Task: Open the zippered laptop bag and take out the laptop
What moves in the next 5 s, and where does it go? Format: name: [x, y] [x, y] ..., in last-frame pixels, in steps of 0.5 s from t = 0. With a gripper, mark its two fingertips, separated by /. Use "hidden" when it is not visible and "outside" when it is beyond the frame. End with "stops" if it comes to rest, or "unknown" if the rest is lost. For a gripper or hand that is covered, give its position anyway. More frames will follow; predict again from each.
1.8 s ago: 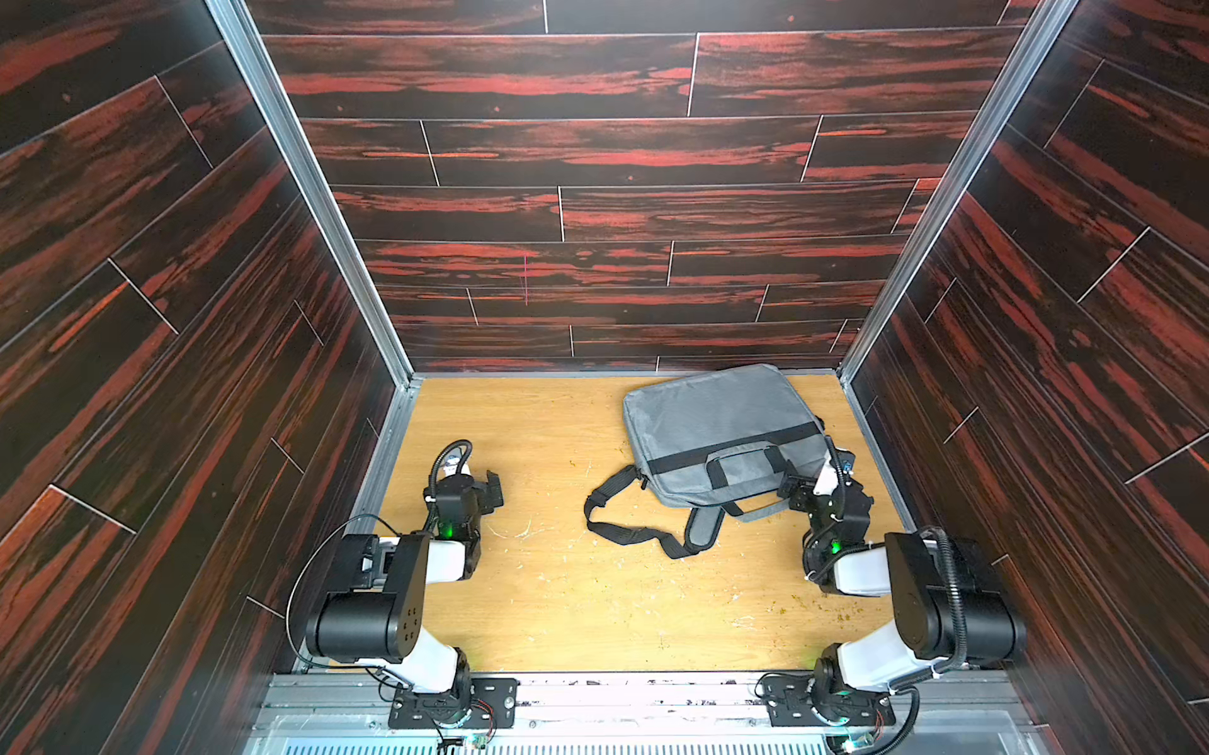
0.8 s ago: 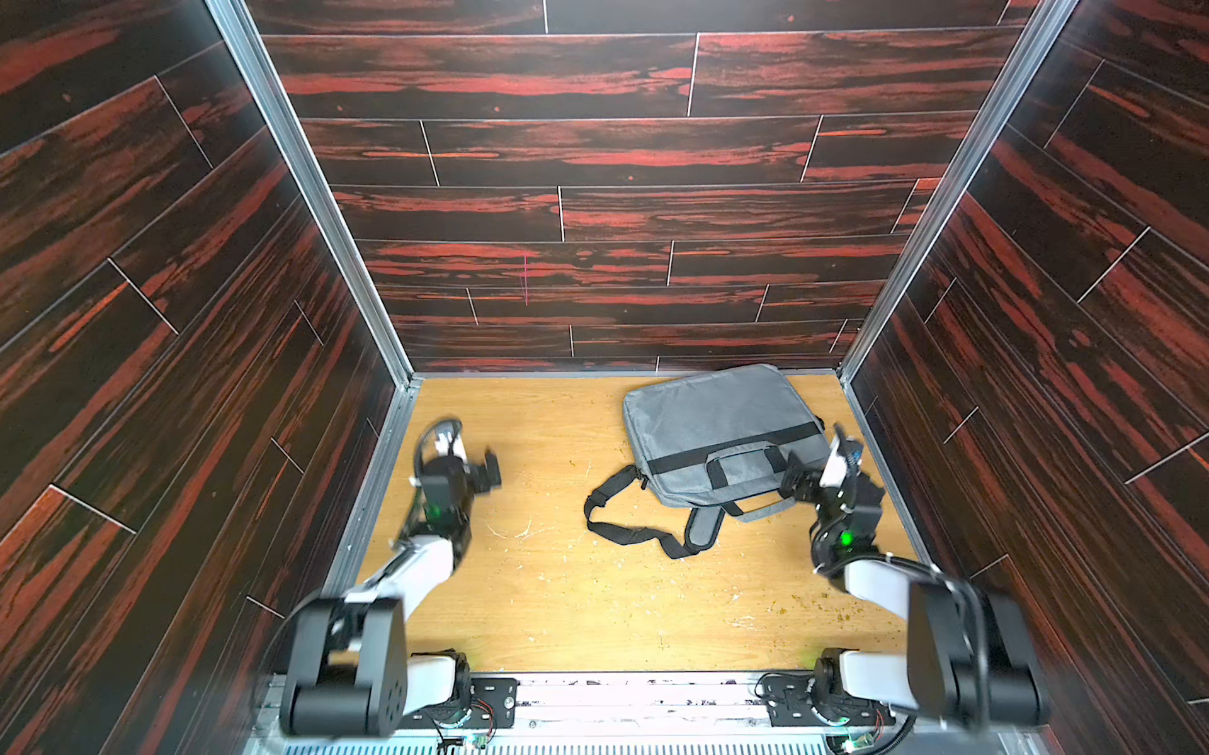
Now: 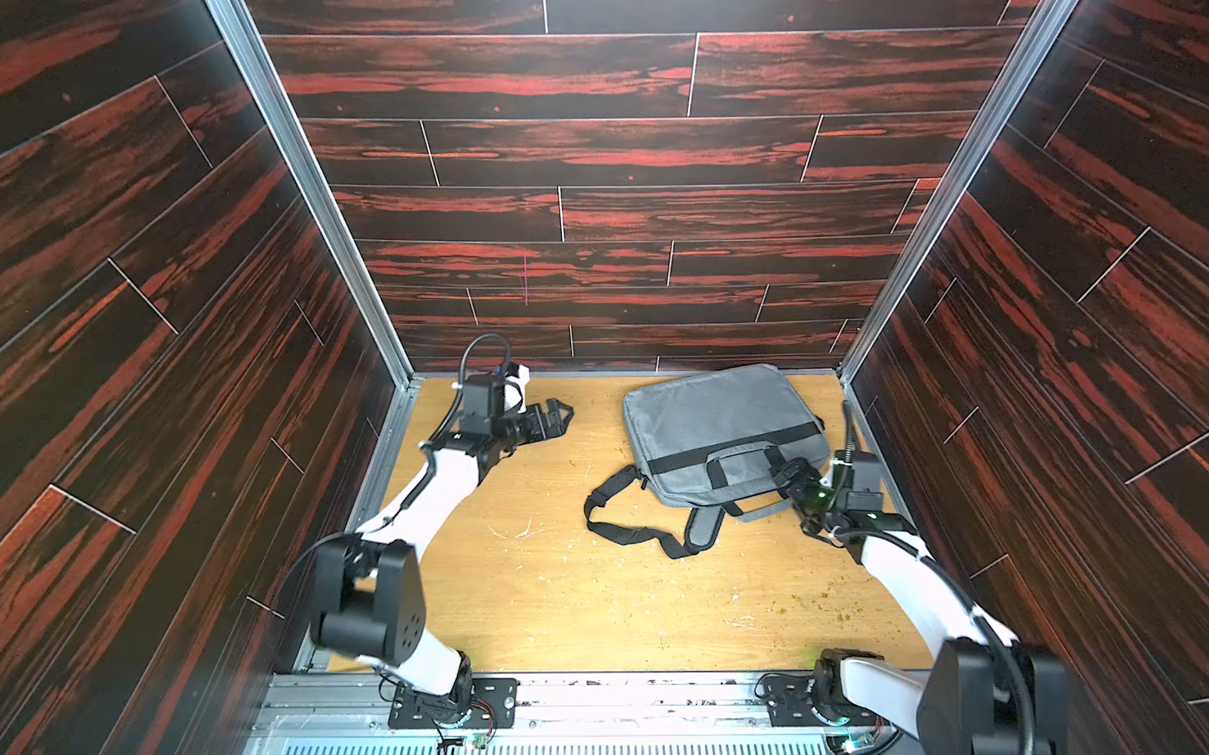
gray laptop bag: [723, 436] [723, 436] [723, 436] [723, 436] [723, 436] [696, 436] [648, 445] [605, 453] stops
robot's left gripper: [535, 420]/[571, 411] [563, 425]/[595, 414] [585, 422]/[613, 408] [615, 415]/[638, 403] [630, 414]/[634, 412] [613, 435]/[613, 434] [573, 487]/[573, 486] [548, 516]/[549, 515] [541, 528]/[558, 511] [515, 532]/[536, 510] [529, 523]/[540, 510]
robot's right gripper: [775, 467]/[797, 499] [753, 474]/[766, 501] [751, 482]/[755, 491] [747, 486]/[750, 491] [747, 488]/[750, 492] [742, 472]/[745, 476] [695, 443]/[698, 445] [656, 442]/[660, 444] [655, 445]/[669, 449] [674, 472]/[690, 474] [631, 520]/[646, 517]

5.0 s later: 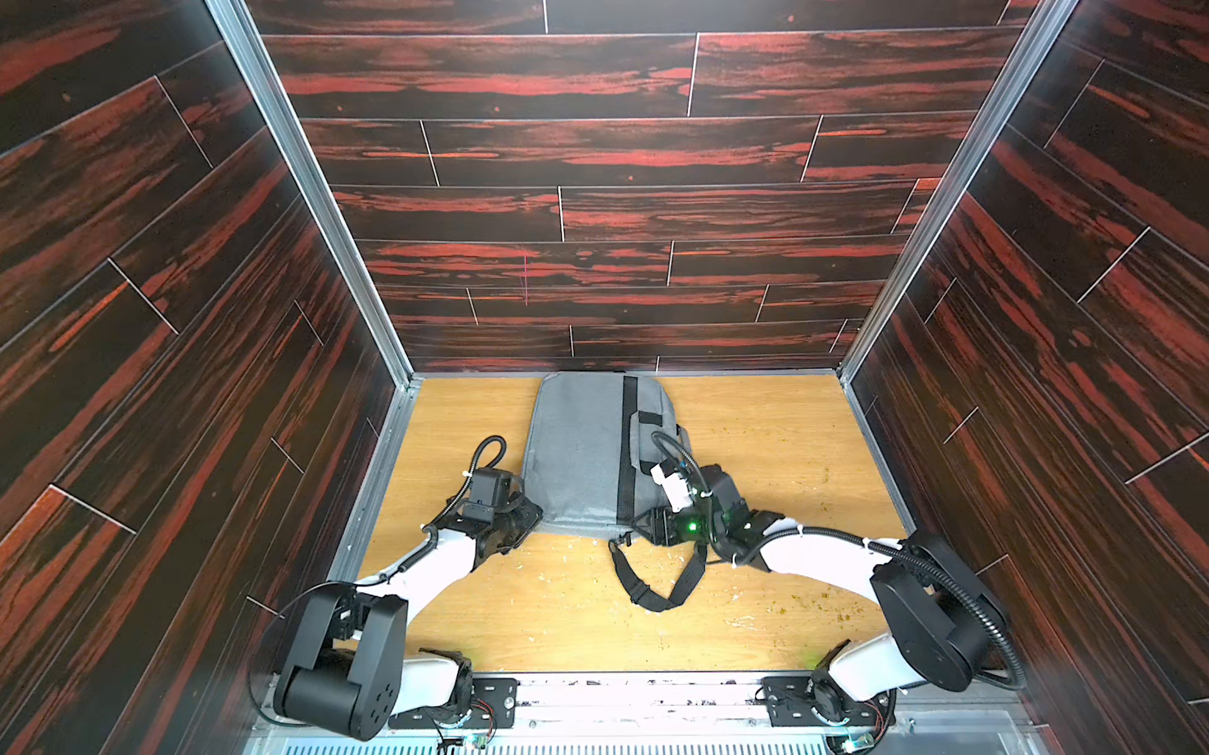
robot's right gripper: [631, 520]/[646, 516] [630, 553]/[642, 547] [626, 541]/[637, 535] [622, 537]/[631, 532] [623, 536]/[626, 534] [625, 537]/[625, 537] [622, 531]/[625, 530] [623, 527]/[623, 527] [638, 531]/[638, 531] [660, 534]/[660, 534] [673, 520]/[673, 520]

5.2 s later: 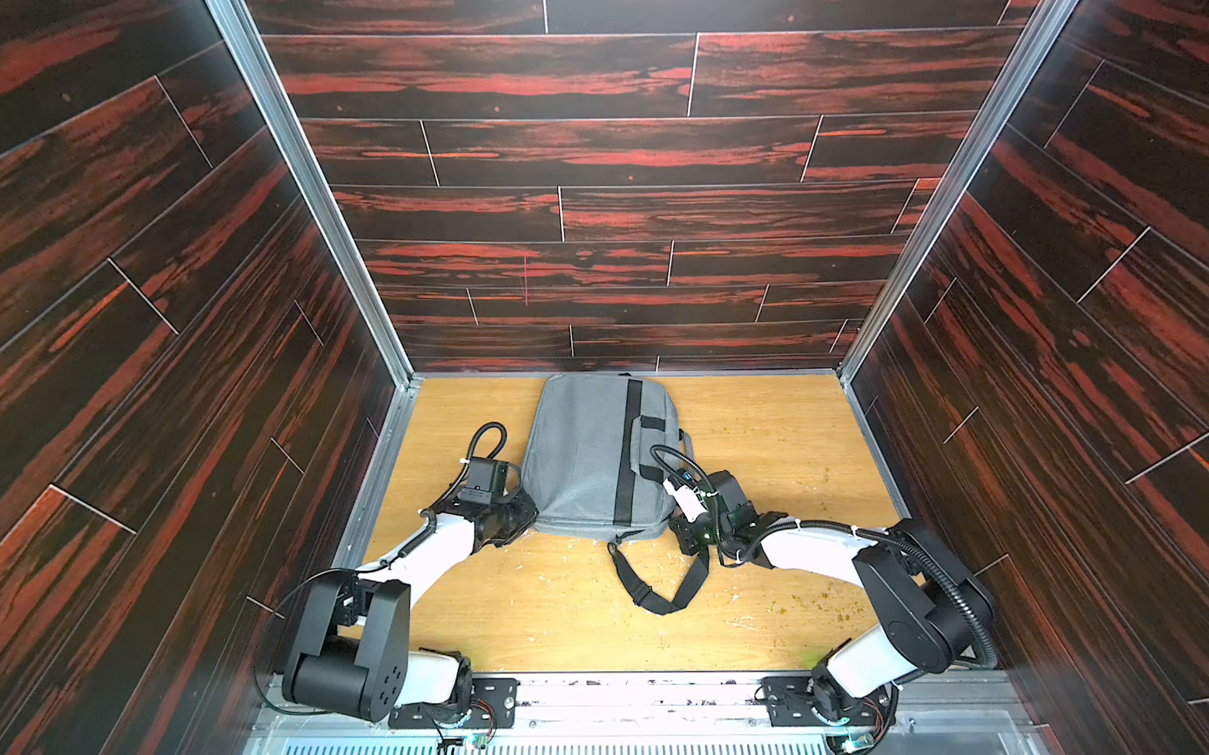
gray laptop bag: [601, 457] [601, 457] [601, 457] [602, 457] [616, 462] [631, 466] [636, 467] [632, 471] stops
robot's left gripper: [533, 517]/[536, 514] [532, 515]/[536, 513] [533, 515]/[536, 512] [533, 515]/[536, 512] [532, 496]/[535, 493] [549, 437]/[553, 436] [556, 427]/[561, 425] [545, 431]/[571, 423] [532, 434]/[568, 423] [504, 482]/[540, 460] [524, 541]/[540, 515]
robot's right gripper: [671, 521]/[672, 521] [682, 478]/[699, 472] [673, 429]/[689, 431] [665, 427]/[672, 429] [687, 460]/[687, 460] [680, 506]/[680, 506] [671, 513]/[671, 513] [662, 512]/[679, 516] [641, 526]/[658, 526] [605, 553]/[624, 546] [581, 555]/[600, 548]

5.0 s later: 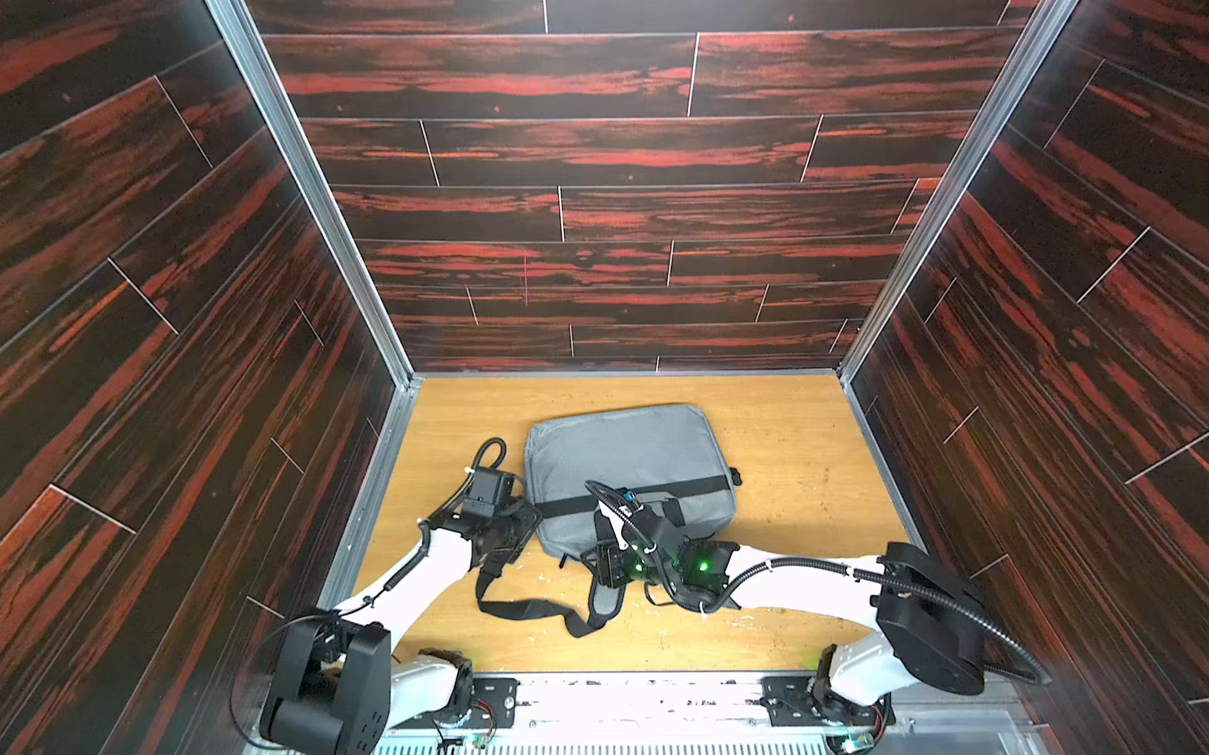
robot's left gripper: [524, 541]/[540, 515] [540, 536]/[549, 517] [542, 550]/[551, 532] [555, 533]/[556, 530] stops
robot's right gripper: [581, 555]/[600, 548] [575, 555]/[593, 549] [573, 562]/[591, 558] [570, 569]/[586, 566] [558, 555]/[574, 556] [559, 554]/[575, 559] [561, 546]/[572, 551] [569, 548]/[569, 548] [580, 556]/[580, 556] stops

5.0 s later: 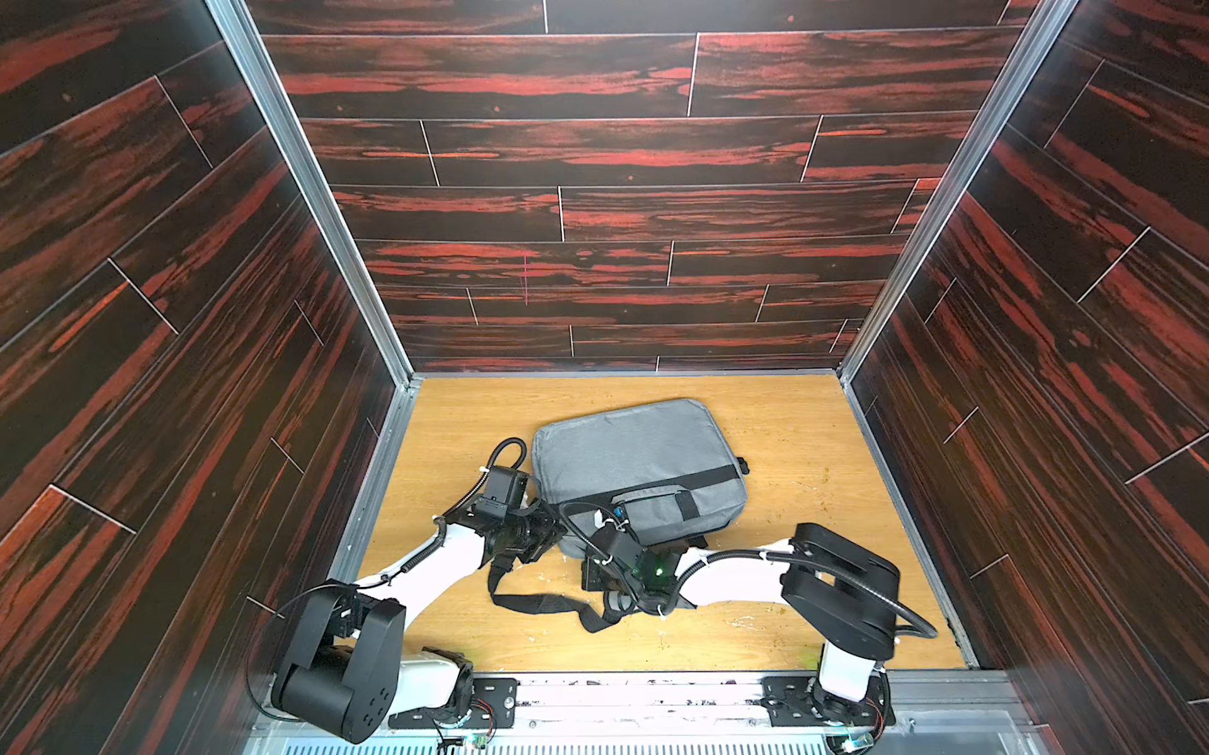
gray laptop bag: [637, 472] [635, 473] [633, 474] [629, 474] [627, 474] [625, 472] [624, 472] [624, 472] [617, 472] [584, 473] [565, 478]
robot's left gripper: [563, 532]/[564, 531] [560, 529]/[561, 528] [554, 524]/[555, 523] [549, 522]/[550, 521] [547, 521]/[548, 520] [544, 518]/[545, 517] [542, 517]/[543, 516] [543, 517]/[544, 515] [547, 523]/[548, 522] [566, 544]/[567, 543] [588, 547]/[589, 545]
robot's right gripper: [582, 562]/[584, 562] [591, 562]/[592, 562] [620, 559]/[620, 559] [663, 549]/[663, 549] [705, 537]/[705, 537] [734, 515]/[735, 515] [722, 514]/[735, 511] [705, 503]/[728, 515] [702, 499]/[710, 505] [670, 440]/[673, 441] [633, 413]/[635, 413]

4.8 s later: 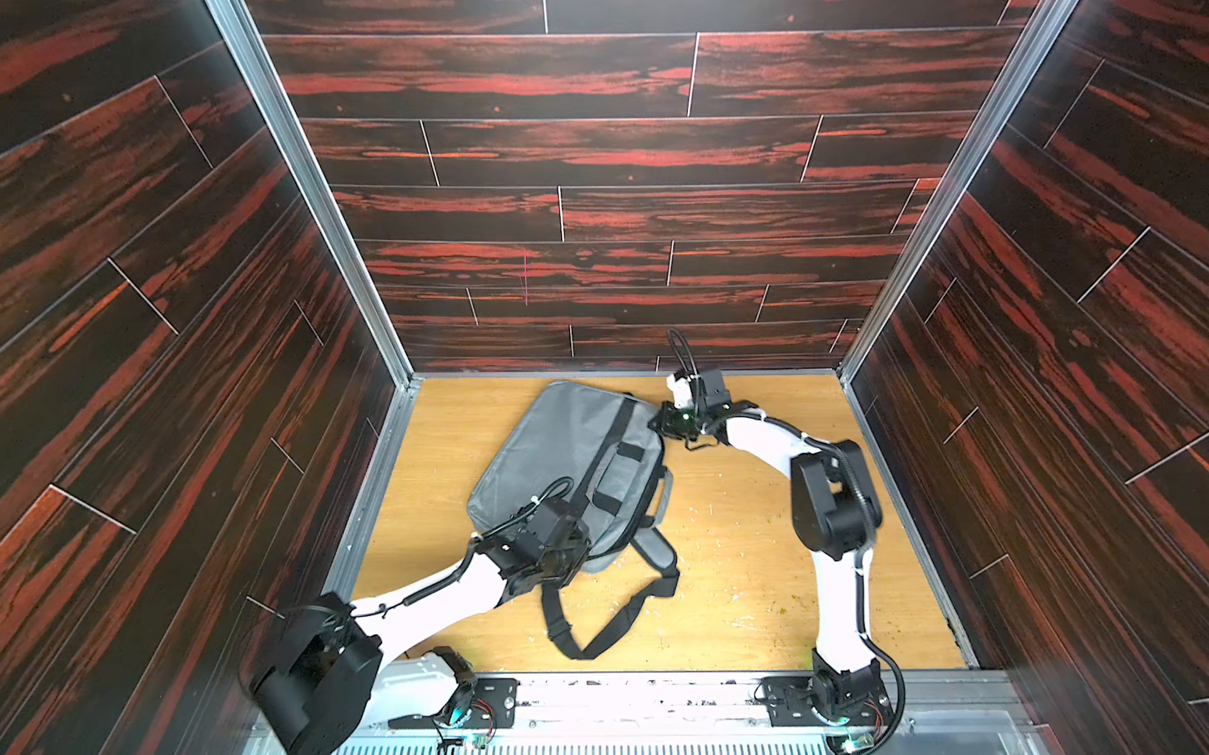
gray laptop bag: [571, 478] [556, 479] [544, 479] stops
robot's left gripper: [586, 550]/[587, 549] [591, 550]/[599, 535] [564, 552]/[593, 518] [573, 491]/[619, 488] [598, 491]/[634, 501] [594, 486]/[618, 495] [608, 492]/[608, 492] [595, 468]/[596, 468] [581, 453]/[582, 453] stops
robot's right gripper: [647, 418]/[650, 419] [611, 409]/[614, 410] [606, 408]/[621, 410] [654, 413]/[673, 416] [697, 462]/[724, 468] [707, 475]/[733, 484] [702, 475]/[725, 486] [664, 477]/[680, 490] [609, 470]/[620, 483] [577, 468]/[587, 482] [558, 465]/[568, 479]

